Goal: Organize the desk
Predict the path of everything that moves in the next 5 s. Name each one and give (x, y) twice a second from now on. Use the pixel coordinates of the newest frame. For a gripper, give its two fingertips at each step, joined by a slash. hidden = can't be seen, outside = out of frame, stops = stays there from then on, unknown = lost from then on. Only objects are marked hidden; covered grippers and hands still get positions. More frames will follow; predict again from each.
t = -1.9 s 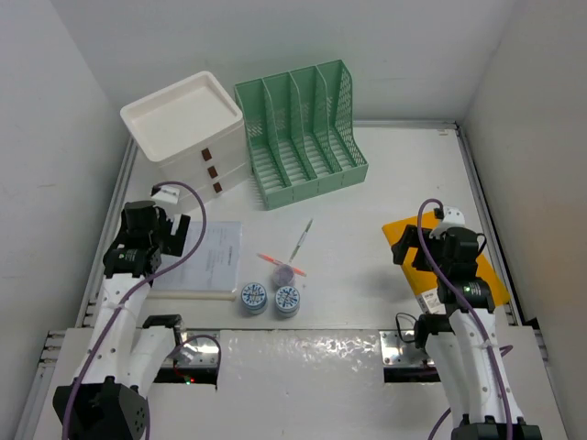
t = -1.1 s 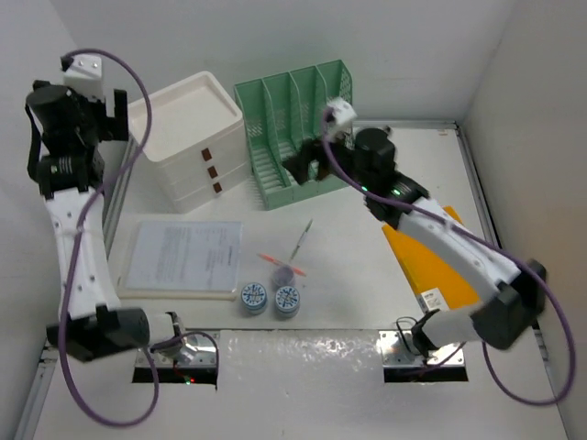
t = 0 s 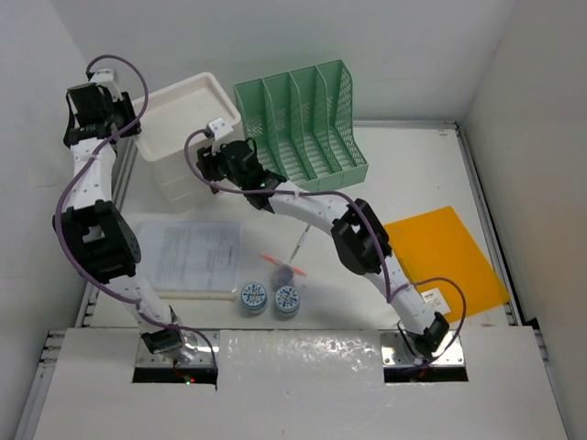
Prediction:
white drawer with brown handle: (194, 145) (194, 149) (194, 151) (195, 151) (197, 156) (209, 180) stops
blue and white jar: (287, 301) (287, 301) (287, 301) (287, 301) (287, 301) (287, 301) (287, 301) hidden hidden (288, 275) (262, 233)
robot's left gripper: (129, 124)/(140, 123) (129, 131)/(140, 129) (129, 132)/(140, 130) (129, 132)/(140, 130) (129, 131)/(140, 129) (131, 130)/(141, 128) (133, 132)/(154, 129) (137, 143)/(162, 142) (143, 147)/(170, 149) (152, 147)/(179, 154) (206, 153)/(230, 173)
robot's right gripper: (199, 162)/(212, 154) (196, 173)/(206, 167) (200, 170)/(207, 167) (201, 166)/(205, 164) (211, 171)/(212, 171) (227, 205)/(228, 204) (249, 240)/(271, 210) (284, 310)/(295, 277) (287, 311)/(293, 292) (290, 300)/(297, 278) (267, 240)/(279, 218)

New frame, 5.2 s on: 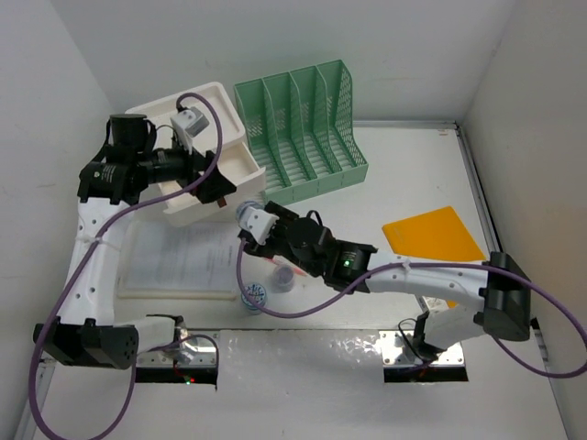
blue and white jar: (250, 215) (235, 195) (235, 196) (234, 195) (232, 182) (235, 170) stops
blue and white jar: (254, 298) (254, 298) (254, 298) (254, 298) (254, 298) (254, 298) (254, 298) (254, 298) hidden (258, 242) (251, 210)
robot's left gripper: (216, 166)/(237, 187) (223, 184)/(238, 210) (232, 194)/(244, 210) (224, 186)/(239, 203) (195, 142)/(219, 155) (210, 144)/(240, 163) (205, 137)/(237, 156) (196, 162)/(228, 182) (199, 174)/(228, 197) (218, 172)/(241, 200) (233, 190)/(248, 221)
robot's right gripper: (251, 229)/(263, 207) (231, 209)/(244, 187) (230, 216)/(242, 194) (225, 212)/(239, 187) (237, 203)/(262, 168) (263, 223)/(287, 190) (255, 292)/(259, 258) (253, 314)/(253, 282) (257, 307)/(259, 286) (250, 247)/(262, 223) (239, 222)/(254, 199)

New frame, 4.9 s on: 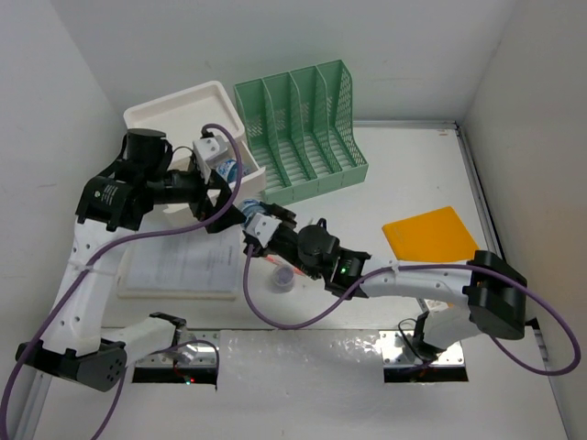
white drawer with brown handle: (209, 183) (209, 183) (209, 183) (209, 183) (209, 183) (209, 183) (209, 183) (206, 177) (201, 164) (193, 148) (193, 148)
blue and white jar: (233, 170) (233, 170) (233, 170) (233, 170) (233, 170) (233, 170) (233, 170) (229, 164) (225, 154) hidden hidden
blue and white jar: (252, 213) (246, 203) (246, 204) (204, 170) (191, 184) (191, 190) (191, 190) (187, 183) (184, 172) hidden hidden
robot's left gripper: (230, 186)/(247, 217) (235, 193)/(251, 219) (240, 202)/(250, 219) (189, 164)/(213, 178) (172, 169)/(206, 182) (154, 137)/(192, 150) (122, 135)/(160, 137) (133, 132)/(160, 132) (138, 134)/(146, 133) stops
robot's right gripper: (244, 227)/(258, 204) (232, 218)/(246, 194) (233, 215)/(247, 192) (237, 218)/(258, 185) (244, 226)/(265, 193) (240, 210)/(247, 202) (234, 204)/(234, 204) (224, 197)/(225, 197) (219, 177)/(220, 176) (213, 152)/(213, 151) (203, 165)/(210, 161)

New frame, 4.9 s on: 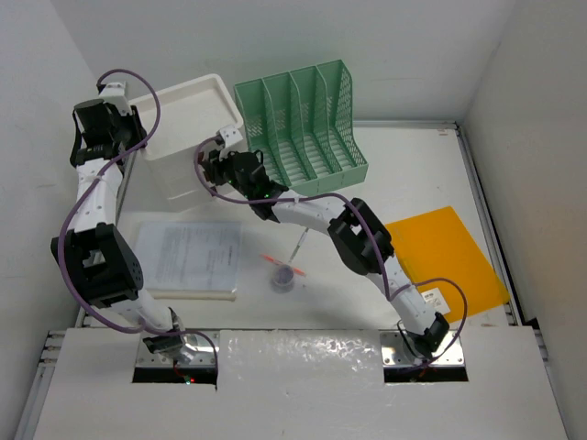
white drawer with brown handle: (200, 167) (202, 170) (202, 170) (202, 170) (202, 170) (214, 192) (217, 197) stops
green and white pen: (301, 240) (301, 240) (301, 240) (301, 240) (301, 240) (301, 240) (301, 240) (301, 240) (301, 239) (320, 239) hidden
robot's left gripper: (138, 134)/(147, 133) (142, 136)/(150, 135) (142, 136)/(150, 135) (142, 136)/(150, 135) (142, 135)/(150, 135) (145, 136)/(153, 135) (146, 140)/(162, 139) (148, 146)/(166, 145) (147, 149)/(166, 149) stops
robot's right gripper: (204, 162)/(209, 159) (205, 186)/(214, 182) (207, 184)/(216, 180) (209, 180)/(215, 177) (214, 179)/(214, 179) (223, 213)/(224, 212) (227, 229)/(246, 208) (297, 218)/(319, 212) (299, 227)/(312, 224) (313, 231)/(314, 231) (259, 205)/(259, 204)

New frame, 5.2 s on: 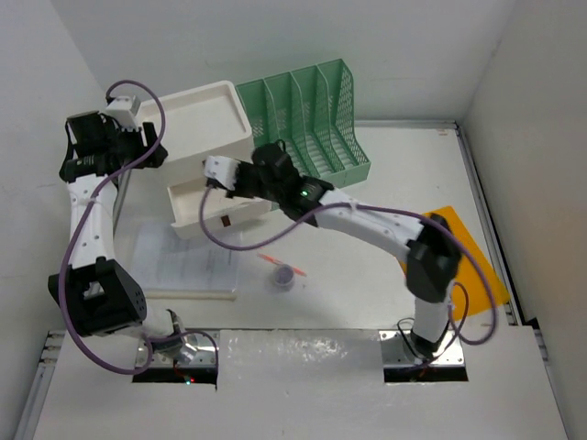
robot's left gripper: (147, 150)/(167, 151) (144, 141)/(167, 145) (276, 183)/(285, 207) (269, 242)/(269, 259) (274, 247)/(272, 264) (281, 257)/(280, 259) (296, 200)/(297, 202) (218, 191)/(223, 197) (184, 121)/(218, 143) (112, 133)/(151, 138) (140, 131)/(163, 134)
robot's right gripper: (226, 176)/(227, 174) (238, 197)/(245, 163) (319, 188)/(350, 167) (334, 218)/(365, 198) (341, 222)/(372, 202) (343, 225)/(374, 205) (353, 219)/(388, 204) (345, 224)/(378, 209) (322, 226)/(328, 221) (243, 221)/(243, 220) (229, 217)/(230, 216)

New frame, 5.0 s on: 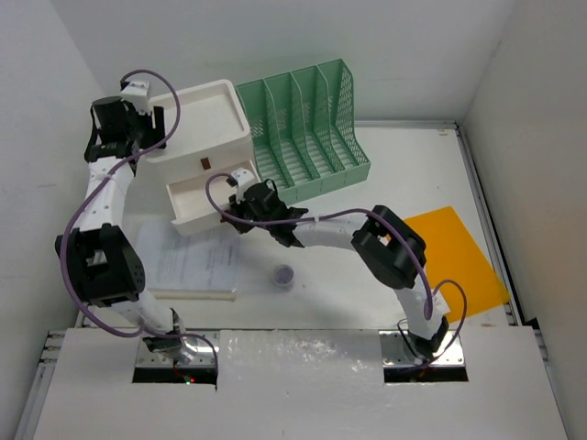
white drawer with brown handle: (216, 194) (215, 191) (215, 189) (218, 190) (217, 191) (217, 190) (216, 185) (210, 173) (206, 166) stops
robot's left gripper: (140, 131)/(163, 133) (144, 126)/(153, 127) (146, 128)/(153, 128) (148, 132)/(155, 130) (149, 131)/(155, 129) stops
robot's right gripper: (229, 217)/(230, 216) (225, 211)/(225, 210) (231, 204)/(233, 202) (230, 209)/(242, 201) (226, 214)/(240, 204) (217, 219)/(230, 211) (221, 211)/(229, 208) (214, 190)/(221, 186) (208, 172)/(215, 168) (222, 185)/(233, 181) (218, 192)/(230, 188)

